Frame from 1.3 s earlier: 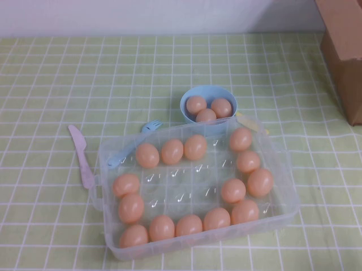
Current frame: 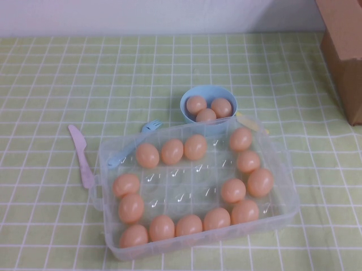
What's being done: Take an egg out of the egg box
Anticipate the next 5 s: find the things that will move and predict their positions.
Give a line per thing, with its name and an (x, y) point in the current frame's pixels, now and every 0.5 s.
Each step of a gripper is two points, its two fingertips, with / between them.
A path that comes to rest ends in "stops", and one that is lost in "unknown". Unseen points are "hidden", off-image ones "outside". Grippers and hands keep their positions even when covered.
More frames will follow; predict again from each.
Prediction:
brown egg: (245, 213) (245, 213) (245, 213) (245, 213) (245, 213) (245, 213) (245, 212) (239, 198) (228, 178) hidden hidden
brown egg: (233, 191) (233, 191) (233, 191) (233, 191) (233, 191) (233, 191) hidden hidden hidden hidden (224, 167)
robot's right gripper: outside outside outside (276, 184)/(276, 184) (232, 197)/(250, 183) (237, 206)/(259, 195) (234, 213)/(255, 202) (232, 218)/(252, 209) (208, 151)/(226, 143) (210, 92)/(227, 81) (206, 98)/(224, 88)

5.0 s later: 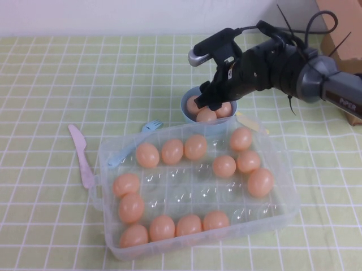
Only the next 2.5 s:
robot's right gripper: (206, 98)/(224, 88) (205, 70)/(222, 62) (269, 67)/(269, 66) outside outside outside

